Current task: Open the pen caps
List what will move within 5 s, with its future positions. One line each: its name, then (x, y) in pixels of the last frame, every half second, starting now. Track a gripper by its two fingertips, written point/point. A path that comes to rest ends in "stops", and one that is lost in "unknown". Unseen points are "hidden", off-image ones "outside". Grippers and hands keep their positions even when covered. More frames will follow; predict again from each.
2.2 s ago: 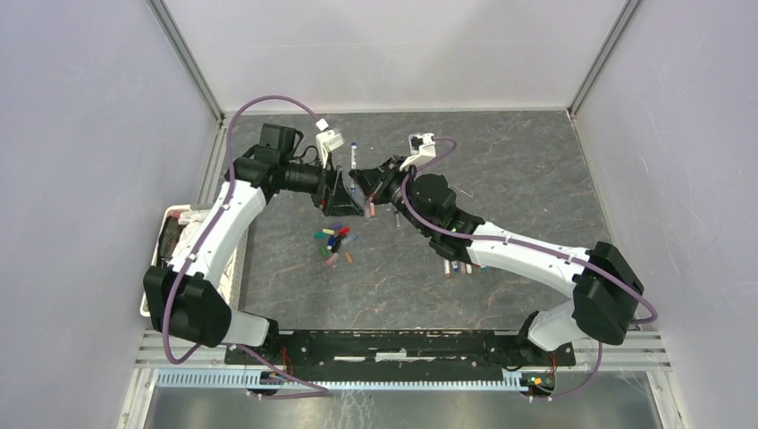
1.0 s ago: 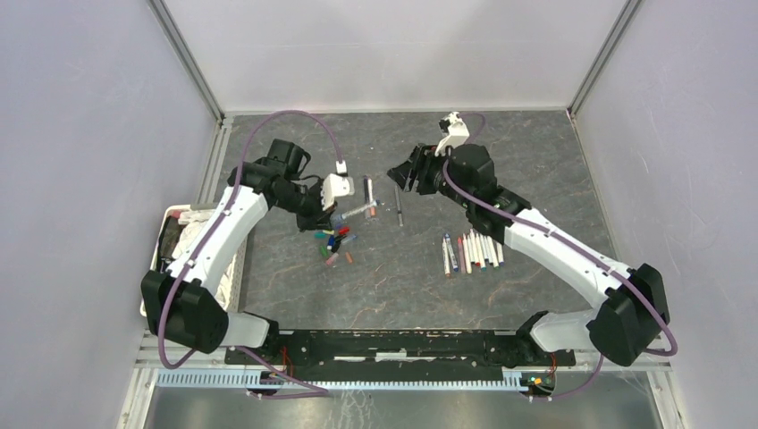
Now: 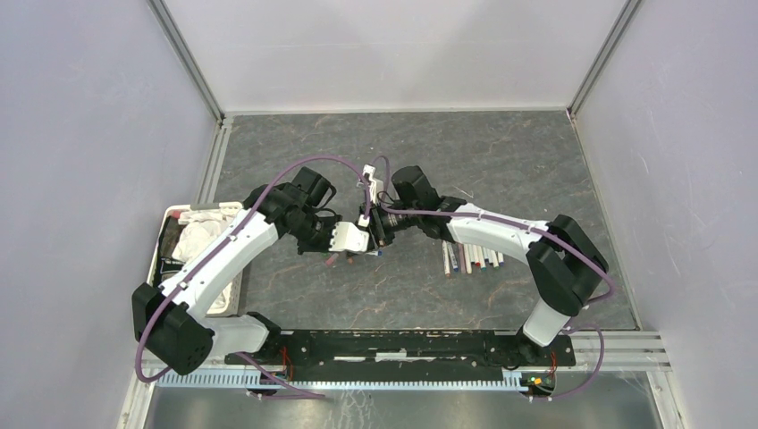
white marker with blue end: (359, 250) (366, 249) (373, 249) (374, 249) (374, 249) (372, 252) (370, 256) (387, 255) (414, 266) (406, 274) (383, 258)
robot's left gripper: (328, 247)/(327, 250) (329, 246)/(328, 249) (345, 229)/(338, 264) (351, 240)/(344, 266) (350, 248)/(349, 251) (347, 254)/(347, 256) (343, 255)/(343, 257) (360, 247)/(360, 249) (340, 223)/(340, 225) (348, 208)/(339, 245) (352, 228)/(343, 256)
robot's right gripper: (348, 255)/(352, 252) (349, 257)/(350, 257) (366, 256)/(366, 256) (364, 255)/(364, 255) (363, 256)/(363, 255) (357, 260)/(358, 260) (355, 263)/(355, 263) (375, 262)/(376, 262) (408, 277)/(409, 276) (402, 283)/(403, 283) (370, 262)/(370, 263)

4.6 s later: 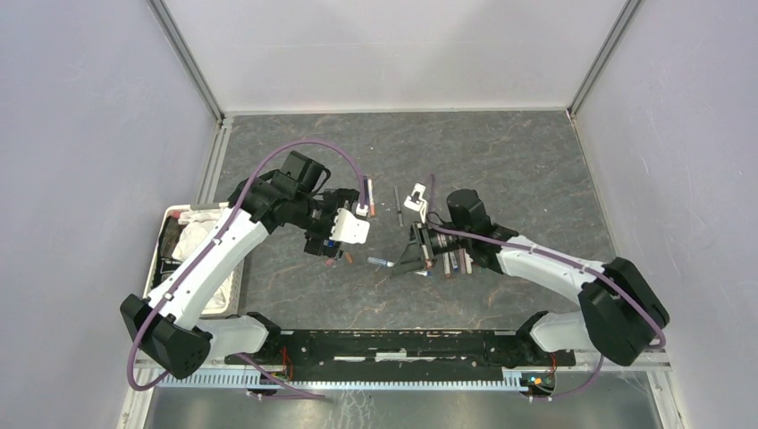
white marker with blue end: (398, 267) (378, 255) (370, 252) (368, 253) (366, 254) (363, 256) (370, 262) (410, 282) (389, 262) (373, 256) (365, 254)
robot's left gripper: (351, 212)/(341, 249) (352, 230)/(343, 255) (351, 244)/(349, 248) (343, 242)/(340, 251) (345, 247)/(343, 251) (342, 248)/(341, 252) (338, 244)/(337, 247) (307, 222)/(306, 228) (346, 224)/(337, 259) (347, 244)/(344, 254) (346, 249)/(345, 251)
robot's right gripper: (391, 274)/(391, 274) (364, 258)/(364, 258) (352, 254)/(352, 254) (354, 257)/(354, 257) (352, 260)/(352, 260) (349, 260)/(349, 260) (355, 261)/(356, 261) (403, 290)/(403, 289) (366, 263)/(366, 263) (350, 257)/(350, 257) (346, 253)/(349, 252)

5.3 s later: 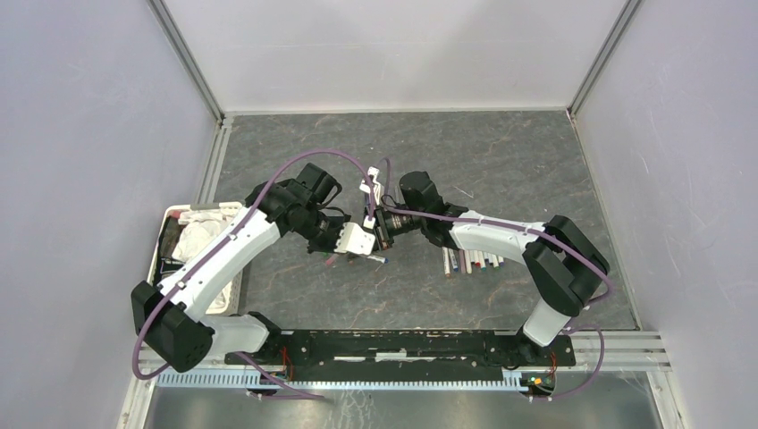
white marker with blue end: (365, 255) (363, 253) (367, 250) (390, 263) (420, 290) (441, 255) (454, 250) stops
robot's left gripper: (345, 250)/(345, 252) (345, 251)/(345, 252) (343, 246)/(342, 248) (330, 233)/(330, 235) (314, 218)/(314, 220) (334, 218)/(335, 220) (346, 220)/(347, 223) (340, 188)/(350, 215) (274, 119)/(304, 143) (302, 173)/(325, 192) (303, 178)/(327, 196)
robot's right gripper: (348, 258)/(350, 257) (350, 259)/(350, 259) (355, 257)/(355, 257) (389, 275)/(389, 275) (404, 296)/(404, 296) (438, 240)/(438, 240) (457, 242)/(457, 242) (450, 238)/(450, 238) (449, 233)/(450, 233) (456, 237)/(456, 237) (448, 240)/(455, 239)

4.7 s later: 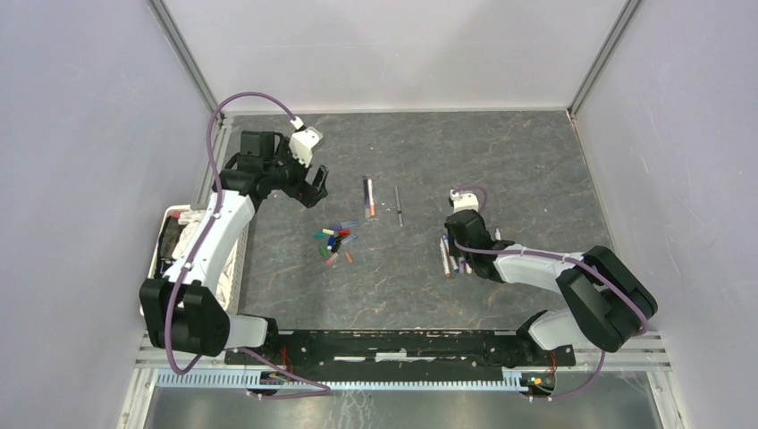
thin grey pen: (398, 205) (398, 205) (398, 205) (398, 205) (393, 205) (384, 194) (370, 172) (368, 170) (368, 167) (368, 175) (361, 215)
robot's left gripper: (302, 173)/(326, 192) (305, 181)/(328, 199) (306, 182)/(329, 200) (305, 187)/(327, 203) (305, 189)/(327, 205) (311, 188)/(331, 205) (345, 198)/(360, 218) (357, 196)/(367, 213) (365, 195)/(370, 206) (365, 205)/(365, 205) (339, 230)/(339, 230)
robot's right gripper: (452, 239)/(455, 238) (448, 240)/(453, 240) (423, 189)/(439, 188) (395, 200)/(404, 198) (395, 199)/(395, 199) (388, 187)/(388, 187) (371, 166)/(371, 166) (370, 167)/(370, 167) (369, 164)/(369, 164) (371, 170)/(371, 170) (389, 166)/(404, 165)

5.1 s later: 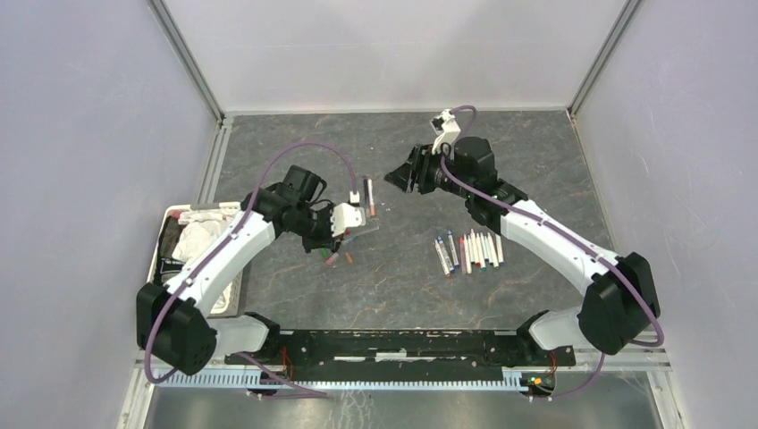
thin grey pen: (358, 232) (365, 250) hidden hidden (380, 270) (381, 273) (378, 270) (380, 263) (398, 262) (424, 252) (447, 246)
robot's left gripper: (334, 245)/(334, 245) (338, 256)/(338, 256) (339, 259)/(339, 259) (341, 252)/(340, 262) (353, 262)/(349, 276) (356, 267)/(355, 269) (352, 267)/(352, 269) (353, 258)/(352, 260) (349, 244)/(349, 246) (316, 214)/(316, 216) (338, 211)/(339, 213)
robot's right gripper: (386, 177)/(400, 174) (367, 227)/(374, 225) (355, 262)/(359, 261) (356, 261)/(356, 261) (369, 271)/(369, 271) (368, 271)/(368, 271) (359, 270)/(360, 269) (358, 273)/(359, 272) (369, 262)/(369, 262) (409, 262)/(409, 262) (447, 248)/(447, 248)

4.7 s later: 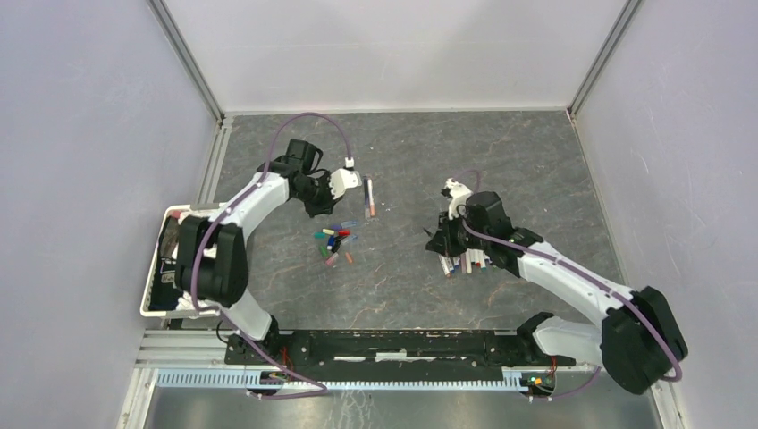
thin grey pen: (441, 243) (452, 248) (459, 251) (459, 252) (458, 252) (458, 252) (458, 252) (458, 252) (458, 252) (458, 252) hidden
robot's left gripper: (331, 210)/(331, 211) (338, 211)/(340, 214) (336, 197)/(349, 218) (323, 174)/(342, 191) (304, 163)/(326, 177) (275, 146)/(301, 159) (286, 168)/(309, 181) (288, 173)/(310, 187) (295, 178)/(314, 191) (338, 209)/(344, 228) (344, 198)/(353, 219)
robot's right gripper: (428, 246)/(428, 246) (455, 246)/(455, 246) (460, 242)/(460, 242) (457, 240)/(462, 240) (440, 220)/(446, 220) (379, 196)/(383, 195) (370, 195)/(373, 194) (377, 192)/(377, 192) (390, 195)/(390, 195) (363, 192)/(363, 192) (358, 191)/(358, 191)

